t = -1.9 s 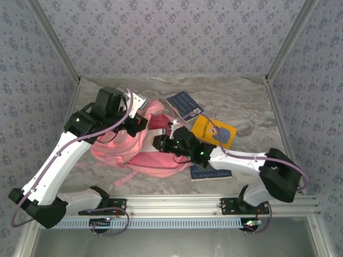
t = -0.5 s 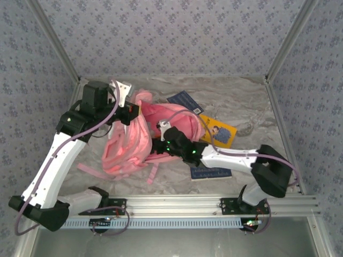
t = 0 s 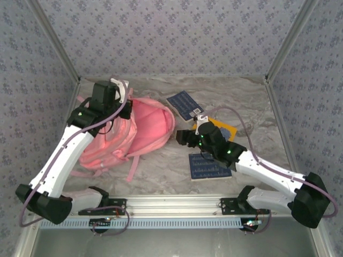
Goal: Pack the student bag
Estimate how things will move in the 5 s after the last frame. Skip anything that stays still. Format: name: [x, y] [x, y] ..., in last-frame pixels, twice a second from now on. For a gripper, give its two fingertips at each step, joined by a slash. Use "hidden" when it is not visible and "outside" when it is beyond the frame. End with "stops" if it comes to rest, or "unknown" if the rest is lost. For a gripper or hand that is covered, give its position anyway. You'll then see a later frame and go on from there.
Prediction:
dark blue book: [210, 166] [210, 166] [207, 166] [199, 165] [192, 164] [190, 164] [189, 164] [189, 163] [189, 162] [190, 162] [192, 158]
robot's left gripper: [129, 103]/[129, 103] [148, 128]/[152, 129] [164, 143]/[174, 147] [174, 157]/[184, 162] [175, 157]/[185, 162] [177, 156]/[186, 160] [175, 156]/[185, 159] [176, 156]/[185, 159] [177, 158]/[186, 161] [178, 159]/[187, 161] [175, 155]/[185, 159]
robot's right gripper: [178, 132]/[191, 131] [214, 144]/[229, 149] [216, 159]/[229, 166] [203, 155]/[214, 161] [199, 142]/[211, 147] [201, 167]/[210, 175] [197, 165]/[206, 173] [197, 162]/[205, 171] [196, 149]/[203, 157] [196, 151]/[201, 156] [202, 152]/[202, 152]

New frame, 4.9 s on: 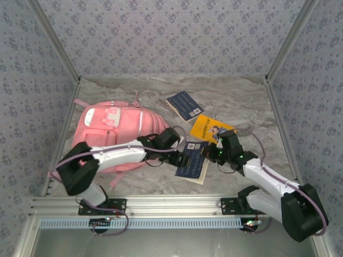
dark blue book: [193, 162] [189, 146] [179, 143] [175, 140] [166, 121] [160, 110] [162, 111] [163, 112] [192, 116] [203, 132] [205, 139]
robot's left gripper: [177, 159]/[186, 162] [159, 141]/[171, 143] [168, 137]/[176, 140] [172, 139]/[173, 139] [160, 116]/[161, 116] [156, 108]/[156, 108] [156, 111]/[156, 110] [156, 111]/[157, 110] [143, 115]/[151, 112] [136, 124]/[146, 122] [138, 128]/[148, 127]
robot's right gripper: [202, 153]/[202, 153] [198, 137]/[198, 137] [189, 133]/[189, 133] [188, 133]/[190, 132] [189, 131]/[196, 133] [171, 126]/[175, 129] [168, 113]/[169, 115] [171, 115]/[171, 115] [198, 118]/[199, 119] [209, 133]/[210, 133] [211, 139]/[212, 140]

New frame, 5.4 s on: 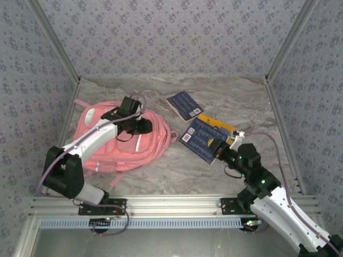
pink backpack: [121, 137] [121, 137] [133, 137] [148, 140] [152, 142] [153, 143] [154, 144] [151, 143] [147, 141] [144, 139] [140, 136]
dark blue book: [204, 140] [203, 140] [207, 143] [210, 149] [200, 149] [187, 146] [174, 144] hidden hidden hidden hidden
yellow book: [213, 132] [213, 132] [213, 132] [220, 133] stops
robot's left gripper: [143, 129]/[150, 129] [145, 132]/[149, 131] [152, 129]/[152, 129] [168, 128]/[168, 128] [154, 121]/[154, 121] [150, 119]/[150, 119] [151, 119]/[151, 119] [152, 116]/[152, 116] [150, 113]/[150, 113] [145, 114]/[145, 114] [135, 112]/[135, 112]
robot's right gripper: [209, 141]/[210, 142] [208, 141]/[209, 142] [212, 143]/[213, 143] [216, 150]/[218, 150] [205, 151]/[206, 151] [193, 146]/[194, 146] [173, 141]/[174, 141] [152, 139]/[153, 140] [138, 138]/[149, 142] [153, 136]/[169, 138] [175, 141]/[191, 139]

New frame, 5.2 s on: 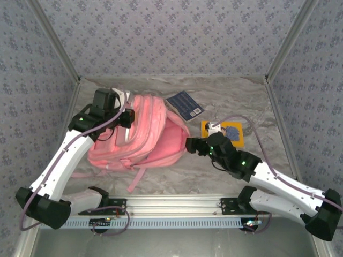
pink backpack: [138, 135] [123, 138] stops
dark blue book: [185, 106] [185, 106] [185, 106] [185, 106] [185, 106] [186, 105] [190, 105] [193, 106] [189, 110] [189, 111] [185, 112]
robot's left gripper: [132, 114]/[132, 114] [124, 125]/[134, 126] [120, 126]/[130, 126] [122, 125]/[133, 125] [122, 124]/[133, 125] [122, 124]/[133, 125] [123, 124]/[133, 125] [123, 124]/[134, 125] [125, 125]/[136, 126] [133, 130]/[143, 131] [134, 130]/[144, 131]
robot's right gripper: [188, 139]/[205, 137] [195, 130]/[213, 132] [177, 112]/[191, 109] [177, 113]/[189, 107] [180, 114]/[190, 107] [183, 114]/[189, 110] [186, 112]/[187, 112] [185, 113]/[186, 113] [183, 122]/[183, 122] [191, 99]/[204, 101] [191, 109]/[204, 110]

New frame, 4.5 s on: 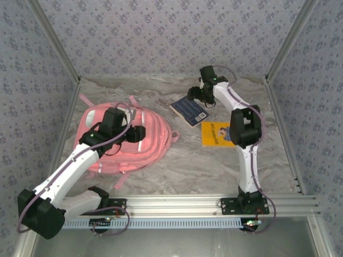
dark blue book: [189, 111] [185, 112] [182, 112] [181, 112] [181, 112] [180, 112] [178, 113] [176, 114] [177, 115] [180, 115] [180, 115]
robot's left gripper: [133, 130]/[143, 131] [134, 130]/[144, 131] [134, 131]/[145, 132] [138, 128]/[148, 128] [157, 102]/[167, 101] [163, 109]/[171, 107] [166, 111]/[167, 111] [165, 111]/[165, 111] [166, 111]/[166, 111] [169, 111]/[169, 111] [169, 111]/[169, 111]
robot's right gripper: [190, 98]/[204, 101] [191, 109]/[204, 109] [184, 121]/[195, 120] [191, 104]/[200, 108] [187, 103]/[195, 108] [185, 104]/[191, 110] [184, 105]/[189, 111] [184, 106]/[187, 112] [180, 110]/[185, 115] [181, 114]/[187, 119] [185, 115]/[192, 119]

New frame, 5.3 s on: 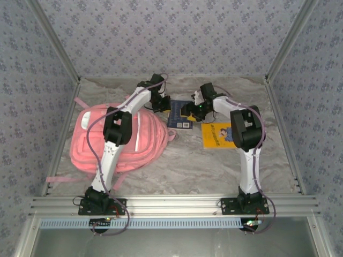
dark blue book: [180, 115] [180, 115] [180, 113] [180, 107] [181, 102] [175, 109] [167, 120] [158, 124] [150, 113] stops
robot's left gripper: [169, 111]/[169, 111] [169, 111]/[169, 111] [169, 111]/[169, 111] [164, 108]/[171, 105] [157, 100]/[166, 95] [155, 115]/[161, 114] [156, 121]/[156, 122] [151, 122]/[151, 123] [141, 113]/[141, 112] stops
robot's right gripper: [181, 115]/[188, 118] [188, 114]/[195, 118] [181, 112]/[185, 115] [189, 109]/[190, 109] [184, 100]/[185, 100] [168, 118]/[168, 118] [166, 125]/[166, 125] [172, 126]/[174, 122] [173, 126]/[176, 126] [156, 121]/[157, 122] [155, 118]/[155, 118]

